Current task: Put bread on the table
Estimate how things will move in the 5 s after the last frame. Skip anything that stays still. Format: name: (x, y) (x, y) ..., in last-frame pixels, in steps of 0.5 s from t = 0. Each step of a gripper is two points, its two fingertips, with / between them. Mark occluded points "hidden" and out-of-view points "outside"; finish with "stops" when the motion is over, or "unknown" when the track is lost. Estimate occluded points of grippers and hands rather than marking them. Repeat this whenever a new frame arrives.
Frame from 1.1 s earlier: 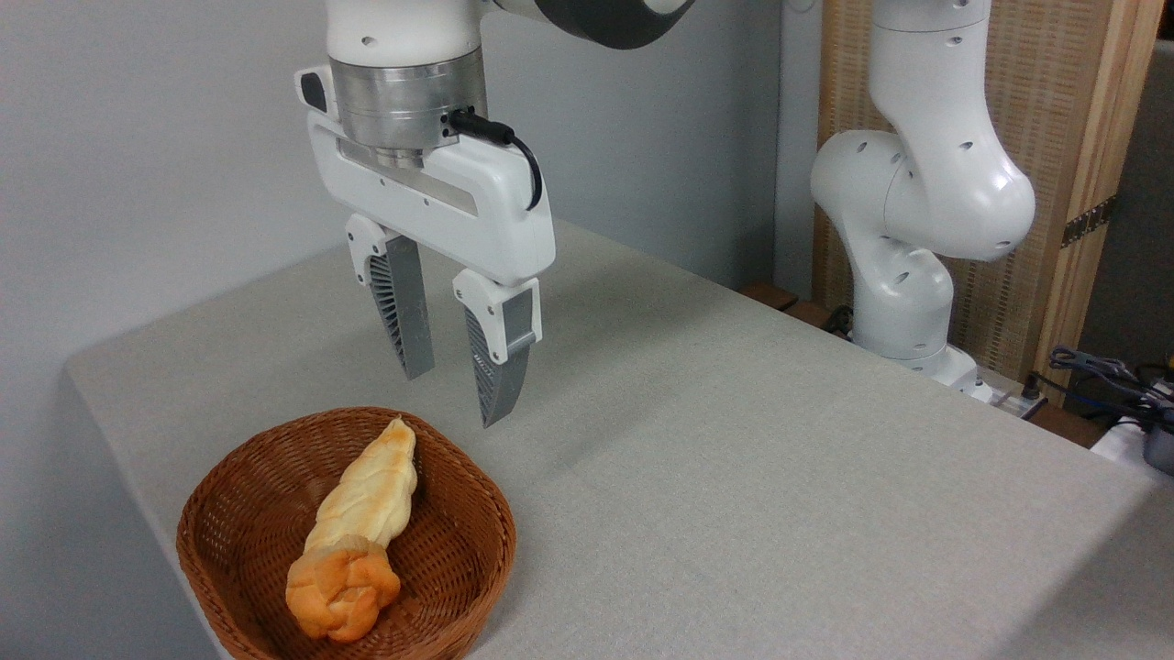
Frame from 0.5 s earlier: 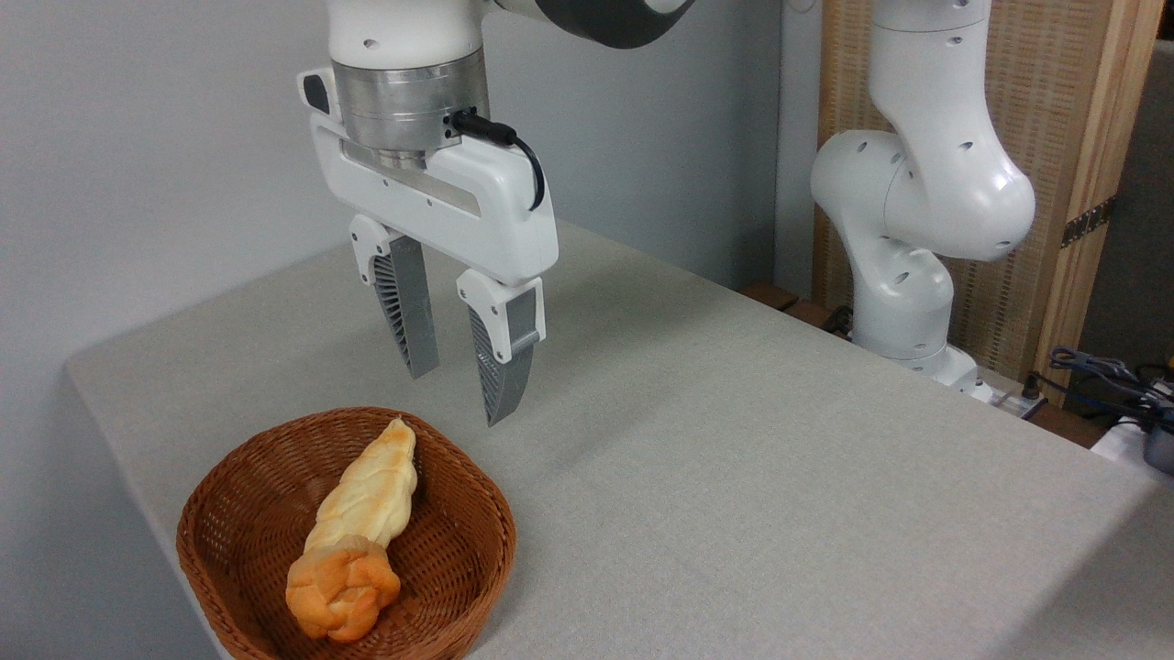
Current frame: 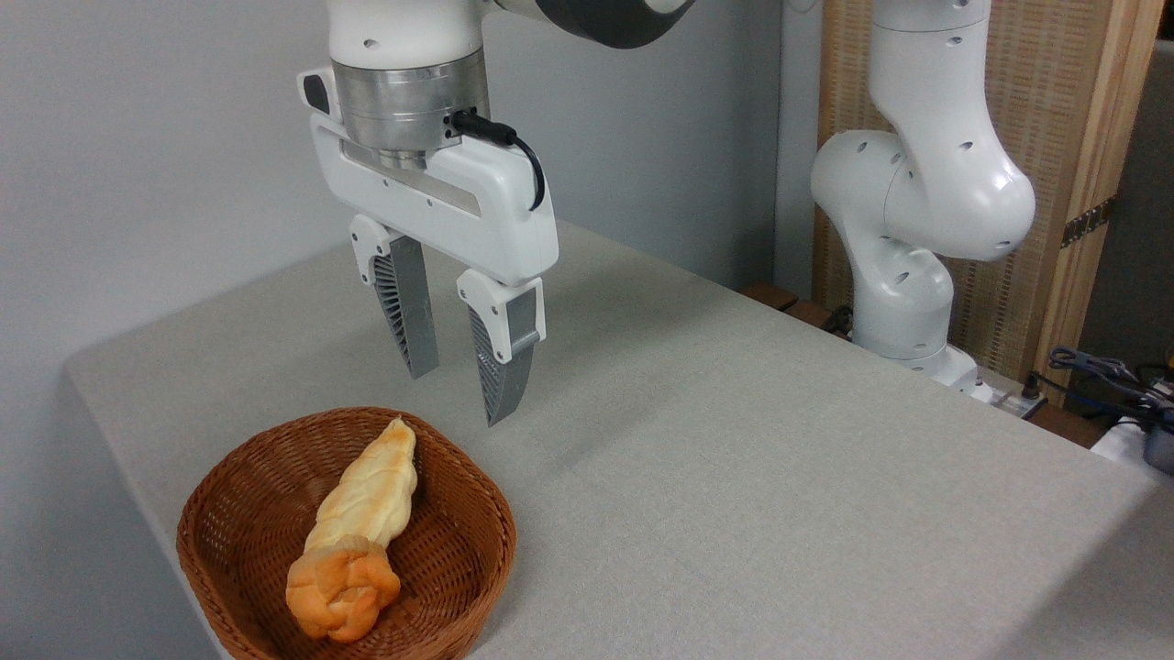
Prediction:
white robot gripper with gray fingers: (422, 376)/(495, 424) (422, 376)/(495, 424) (422, 376)/(495, 424) (422, 376)/(495, 424) (422, 376)/(495, 424) (422, 376)/(495, 424) (422, 376)/(495, 424) (422, 376)/(495, 424) (387, 387)/(457, 437) (362, 445)/(414, 501) (340, 516)/(370, 577)

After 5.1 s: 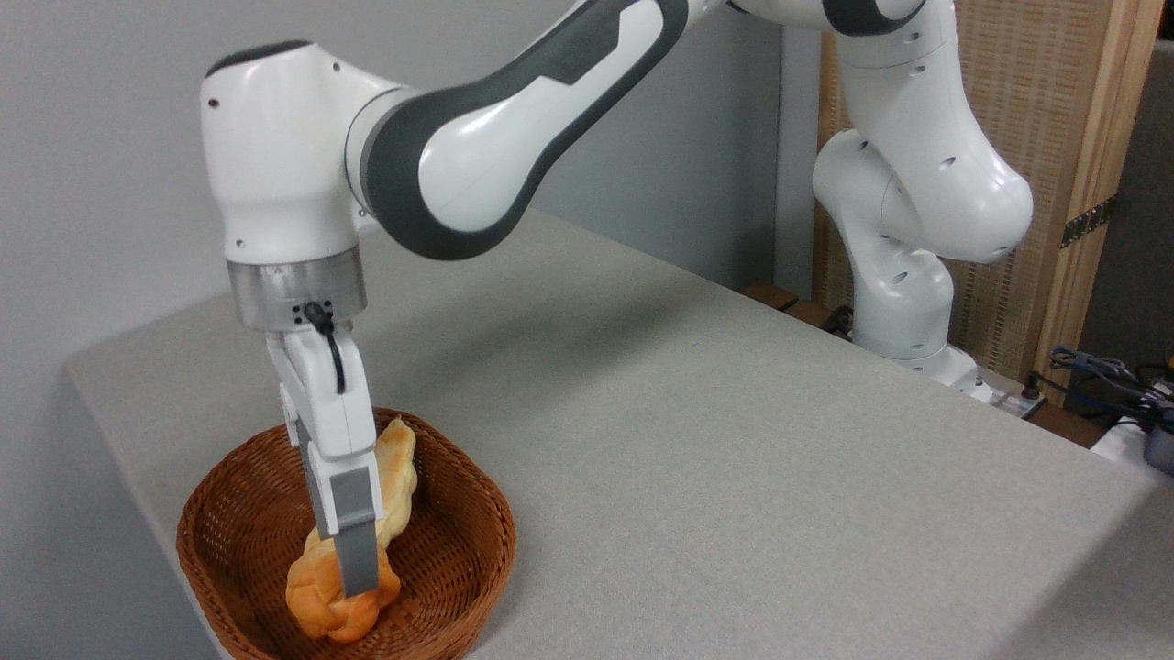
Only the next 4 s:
round orange bread roll: (343, 589) (343, 590) (341, 590) (341, 558) (400, 476) (548, 424) (659, 405) (677, 355) (695, 304)
white robot gripper with gray fingers: (336, 530)/(361, 592) (329, 548)/(348, 614) (328, 556)/(342, 606) (329, 536)/(342, 563) (380, 458)/(406, 483) (484, 406)/(518, 430) (523, 401)/(563, 430) (511, 397)/(562, 436) (499, 392)/(561, 442)

